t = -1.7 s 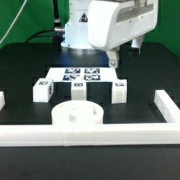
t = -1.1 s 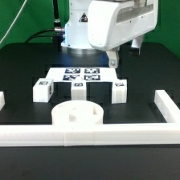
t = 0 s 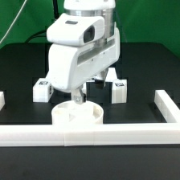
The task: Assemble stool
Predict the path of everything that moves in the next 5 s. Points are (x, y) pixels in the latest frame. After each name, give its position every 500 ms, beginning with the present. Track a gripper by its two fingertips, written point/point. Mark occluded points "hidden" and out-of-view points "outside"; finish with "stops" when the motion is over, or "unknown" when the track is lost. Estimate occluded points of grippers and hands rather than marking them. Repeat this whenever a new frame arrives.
round white stool seat: (78, 116) (79, 115) (80, 114) (84, 114) (98, 114) (113, 114) (123, 115) (140, 115) stops
gripper: (81, 101)/(98, 89) (79, 111)/(95, 98) (78, 112)/(91, 101) (81, 110)/(89, 104) (85, 110)/(93, 103) (109, 111)/(115, 104) (120, 111)/(125, 104) (137, 111)/(140, 104) (136, 112)/(142, 101) (135, 94)/(144, 81) (116, 86)/(128, 75)

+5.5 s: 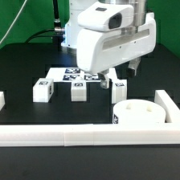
white tagged stool leg: (119, 91) (119, 91) (119, 91) (119, 91) (119, 91) (119, 91) hidden hidden hidden (123, 75) (126, 68)
gripper: (108, 87)/(128, 78) (103, 87)/(130, 81) (102, 86)/(133, 84) (103, 87)/(133, 86) (105, 87)/(134, 87) (103, 87)/(132, 87) (104, 85)/(132, 85) (110, 89)/(127, 89) (114, 87)/(128, 86) (114, 71)/(129, 70) (117, 70)/(132, 69)

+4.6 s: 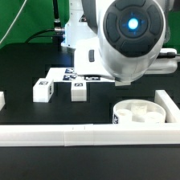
white tagged stool leg: (123, 75) (127, 67) (132, 62) (137, 60) (145, 63) (156, 71) (162, 78) (161, 83) (160, 90) (159, 92) (159, 95)
gripper: (115, 72)/(129, 71) (118, 67)/(134, 66) (121, 66)/(137, 65) (129, 57)/(145, 55) (135, 63)/(152, 61) (144, 68)/(161, 66) (152, 77)/(169, 75) (149, 87)/(166, 84) (149, 90)/(167, 87) (149, 93)/(167, 90) (149, 96)/(167, 93)

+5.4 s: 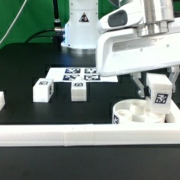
white tagged stool leg: (159, 96) (157, 96) (155, 97) (154, 97) (152, 97) (152, 97) (152, 97) (152, 97) (154, 97) stops
gripper: (148, 96)/(166, 93) (149, 96)/(166, 93) (143, 97)/(161, 95) (138, 99)/(166, 94) (135, 85)/(172, 79) (135, 79)/(173, 72) (136, 80)/(173, 73) (132, 82)/(168, 74) (139, 83)/(168, 74) (146, 89)/(163, 77) (155, 90)/(157, 78)

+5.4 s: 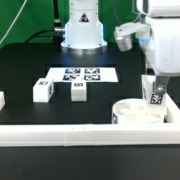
round white stool seat: (138, 114) (138, 114) (139, 115) (137, 114) (140, 114) (143, 114) stops
white tagged stool leg: (154, 97) (154, 97) (154, 97) (151, 96) (153, 96) (157, 96) (159, 96) (160, 96) (164, 96) (166, 98) (166, 98)
gripper: (158, 92)/(151, 79) (163, 95)/(153, 81) (158, 92)/(154, 85) (153, 92)/(154, 85) (148, 91)/(160, 86) (149, 90)/(165, 86) (149, 89)/(169, 88) (153, 87)/(169, 88) (160, 86)/(171, 89) (158, 80)/outside (156, 78)/outside

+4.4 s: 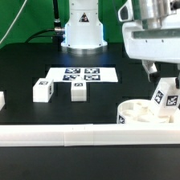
gripper: (157, 83)/(178, 88) (157, 77)/outside (155, 82)/outside (154, 84)/outside (164, 86)/outside (167, 87)/outside (171, 89)/(170, 79) (178, 92)/(163, 83) (174, 95)/(155, 86) (166, 93)/(156, 88) (160, 93)/(159, 88)

